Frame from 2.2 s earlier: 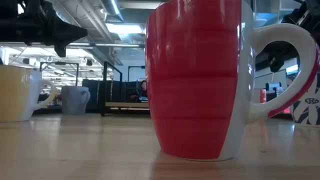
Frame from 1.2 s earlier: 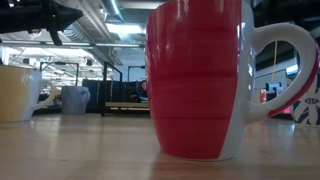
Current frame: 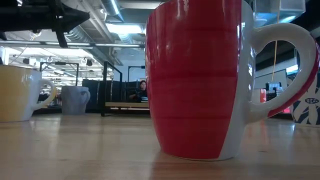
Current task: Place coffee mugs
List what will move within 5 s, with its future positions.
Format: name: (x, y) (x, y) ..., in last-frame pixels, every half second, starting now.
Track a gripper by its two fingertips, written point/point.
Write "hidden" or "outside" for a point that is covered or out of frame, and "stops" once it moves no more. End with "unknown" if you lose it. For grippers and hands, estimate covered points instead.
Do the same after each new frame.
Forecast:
robot's left gripper: (91, 16)/(91, 15) (100, 15)/(100, 15) (102, 18)/(102, 18) stops
robot's right gripper: (183, 49)/(184, 51) (182, 65)/(181, 67) (187, 72)/(184, 73) (182, 85)/(178, 85) (177, 87)/(171, 85) (178, 89)/(172, 88) (176, 90)/(174, 90) (175, 90)/(174, 90) (175, 90)/(175, 90) (176, 88)/(176, 89) (176, 84)/(176, 84)

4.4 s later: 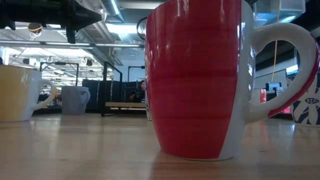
robot's left gripper: (102, 18)/(102, 18) (102, 18)/(102, 18) (102, 19)/(102, 18) (102, 19)/(102, 18) (102, 19)/(102, 18) (102, 19)/(102, 18) (105, 23)/(105, 22) (105, 24)/(105, 23) (105, 23)/(105, 22) (117, 20)/(117, 19) outside
robot's right gripper: (176, 89)/(176, 89) (177, 86)/(176, 87) (177, 67)/(177, 67) (179, 55)/(180, 56) (189, 61)/(190, 61) (190, 67)/(192, 68) (181, 73)/(182, 74) (181, 87)/(181, 88) (188, 56)/(189, 62) outside/(211, 10) (220, 9)/(217, 20)

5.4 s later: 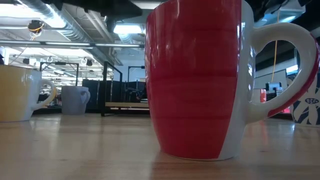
robot's left gripper: (142, 12)/(142, 12) (138, 21)/(137, 20) stops
robot's right gripper: (219, 15)/(215, 25) (194, 69)/(195, 73) (181, 86)/(184, 88) (180, 86)/(180, 87) (180, 86)/(180, 87) (186, 81)/(186, 82) (194, 59)/(195, 60) (199, 51)/(201, 51) (194, 62)/(196, 62) (195, 73)/(197, 73) (189, 64)/(191, 65)

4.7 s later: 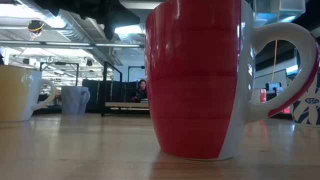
robot's left gripper: (139, 21)/(139, 20) (139, 20)/(139, 19) (132, 12)/(132, 12) (133, 16)/(133, 11) (133, 18)/(133, 10) (132, 13)/(130, 4) outside outside stops
robot's right gripper: (196, 74)/(198, 74) (180, 58)/(182, 59) (170, 67)/(172, 68) (172, 78)/(174, 79) (171, 53)/(181, 57) (201, 36)/(204, 43) (158, 34)/(162, 40) (100, 33)/(109, 40) (60, 60)/(70, 68) (46, 78)/(59, 84) (56, 81)/(62, 83)

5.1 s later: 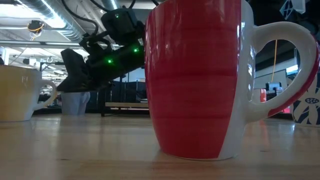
robot's left gripper: outside outside outside (137, 38)/(139, 32) (142, 35)/(145, 28) (150, 29)/(154, 23) (164, 43)/(169, 39) (167, 68)/(169, 67) (167, 79)/(167, 79) (165, 80)/(165, 80) (141, 72)/(141, 72)
robot's right gripper: (59, 82)/(64, 84) (79, 47)/(83, 50) (139, 7)/(142, 11) outside outside/(201, 2) (209, 4)/(210, 8) (218, 13)/(218, 15) (221, 18)/(221, 20) (224, 25)/(224, 26) stops

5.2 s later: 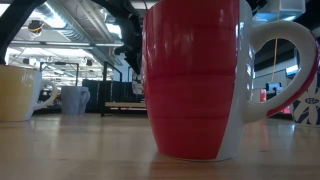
blue and white floral mug: (142, 81) (139, 84) (136, 87) (134, 89) (134, 89) (134, 89) (134, 89) (131, 89) stops
robot's left gripper: (140, 73)/(139, 73) (133, 81)/(133, 81) (132, 83)/(131, 83) (131, 83)/(131, 83) (132, 82)/(131, 82) (140, 67)/(139, 67) (152, 74)/(152, 75) (144, 80)/(144, 81) (150, 76)/(149, 77) (180, 37)/(181, 34) outside
robot's right gripper: (221, 22)/(222, 24) (220, 22)/(220, 24) (219, 22)/(220, 24) (219, 22)/(220, 24) (219, 22)/(220, 24) (219, 22)/(220, 24) (219, 22)/(219, 24) (219, 22)/(220, 24) (219, 22)/(220, 24) (220, 12)/(220, 15) (220, 10)/(220, 13)

